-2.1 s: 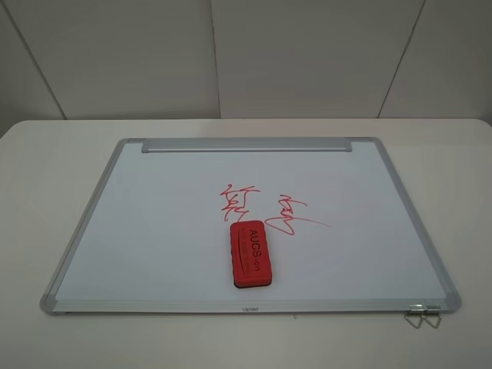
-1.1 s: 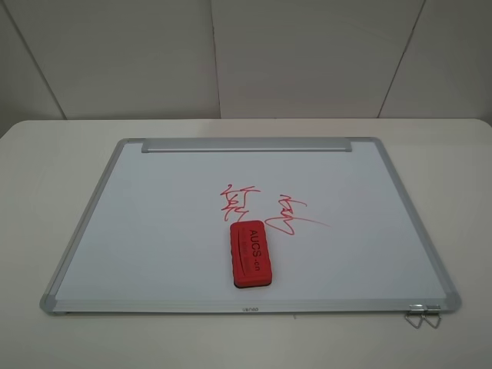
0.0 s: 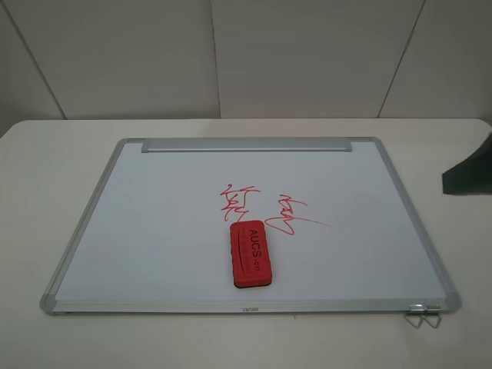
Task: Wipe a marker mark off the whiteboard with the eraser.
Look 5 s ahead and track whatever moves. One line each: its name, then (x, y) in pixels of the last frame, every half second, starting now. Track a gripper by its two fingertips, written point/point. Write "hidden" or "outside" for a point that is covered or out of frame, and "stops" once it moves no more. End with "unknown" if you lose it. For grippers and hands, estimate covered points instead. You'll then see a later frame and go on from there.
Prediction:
red whiteboard eraser: (251, 254) (251, 254) (251, 254) (251, 254) (251, 254) (251, 254) (251, 254) (251, 254) (251, 254) (252, 254) (252, 243)
black robot gripper: (444, 186)/(490, 188) (313, 220)/(378, 218) (234, 237)/(299, 229) (224, 244)/(286, 231) (213, 244)/(274, 234) (216, 248)/(275, 239) (220, 250)/(278, 243) (224, 253)/(278, 246) (227, 256)/(277, 249) (232, 256)/(272, 251) (231, 246)/(270, 237)

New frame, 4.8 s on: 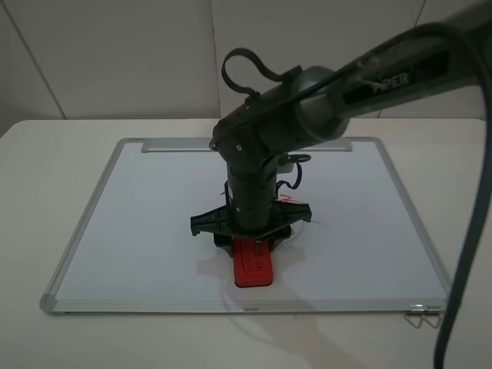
red whiteboard eraser: (252, 254) (251, 220) (228, 191) (220, 210) (227, 210) (255, 184) (267, 173) (244, 187) (190, 225) (208, 208) (294, 214)
black robot gripper: (232, 256)/(271, 251) (229, 225)/(267, 207) (208, 196)/(241, 178) (203, 218)/(235, 199) (209, 218)/(240, 199) (238, 189)/(268, 174) (250, 179)/(280, 165) (227, 194)/(256, 176) (172, 236)/(202, 211) (186, 217)/(223, 195) (270, 217)/(312, 206)

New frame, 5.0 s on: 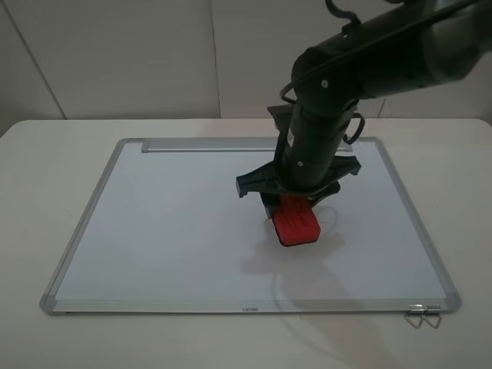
red whiteboard eraser: (294, 214) (370, 236) (381, 254) (381, 259) stops
black robot gripper: (270, 217)/(312, 206) (346, 234)/(390, 229) (357, 252)/(402, 248) (357, 257)/(403, 252) (357, 254)/(405, 248) (352, 231)/(413, 224) (374, 203)/(446, 203) outside outside outside outside

